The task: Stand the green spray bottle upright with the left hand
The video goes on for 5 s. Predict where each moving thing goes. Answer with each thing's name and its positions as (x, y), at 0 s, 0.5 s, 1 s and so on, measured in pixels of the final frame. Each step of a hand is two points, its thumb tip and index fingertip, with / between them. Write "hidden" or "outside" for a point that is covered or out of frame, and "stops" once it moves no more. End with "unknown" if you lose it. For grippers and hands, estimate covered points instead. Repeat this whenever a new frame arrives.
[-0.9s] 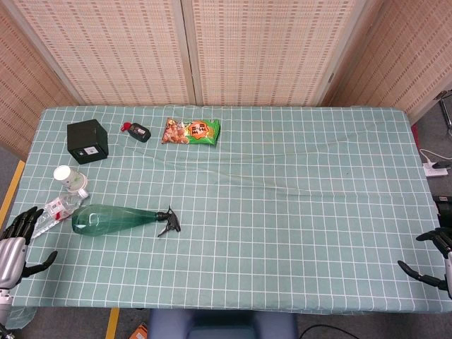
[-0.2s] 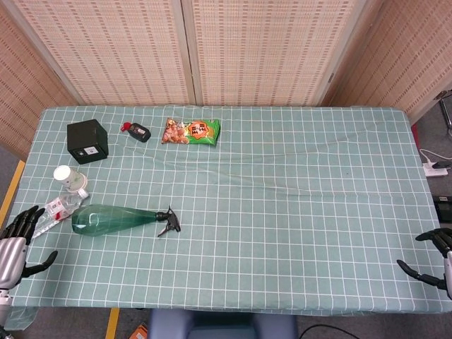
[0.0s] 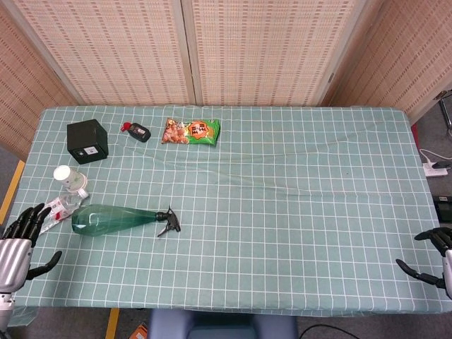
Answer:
green spray bottle: (119, 220) (119, 220) (119, 220) (119, 220) (119, 220) (119, 220) (119, 220) (119, 220) (113, 224) (119, 223) (126, 193)
left hand: (61, 252)/(50, 208) (103, 247)/(108, 203) (144, 239)/(156, 198) (153, 227)/(157, 195) (154, 226)/(157, 196) (160, 228)/(164, 201) (160, 227)/(161, 201) (154, 225)/(155, 201) (149, 226)/(148, 206) (153, 224)/(153, 204) (153, 197)/(155, 173)

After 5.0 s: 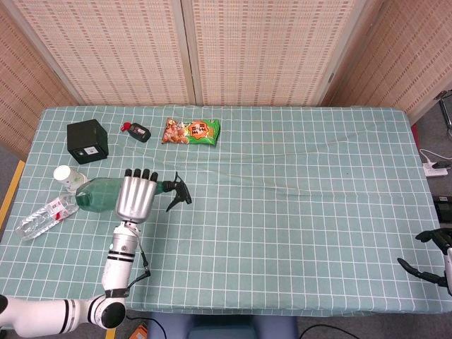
green spray bottle: (126, 193) (128, 178) (120, 180) (114, 184) (111, 189) (113, 193) (114, 196) (114, 196) (114, 196) (120, 196) (119, 196)
left hand: (153, 197)/(155, 173) (140, 173)/(130, 157) (120, 166)/(103, 155) (114, 174)/(100, 162) (111, 181)/(101, 169) (113, 186)/(103, 174) (112, 189)/(102, 175) (112, 191)/(99, 171) (113, 193)/(94, 168) (119, 197)/(89, 160) (103, 202)/(73, 163)

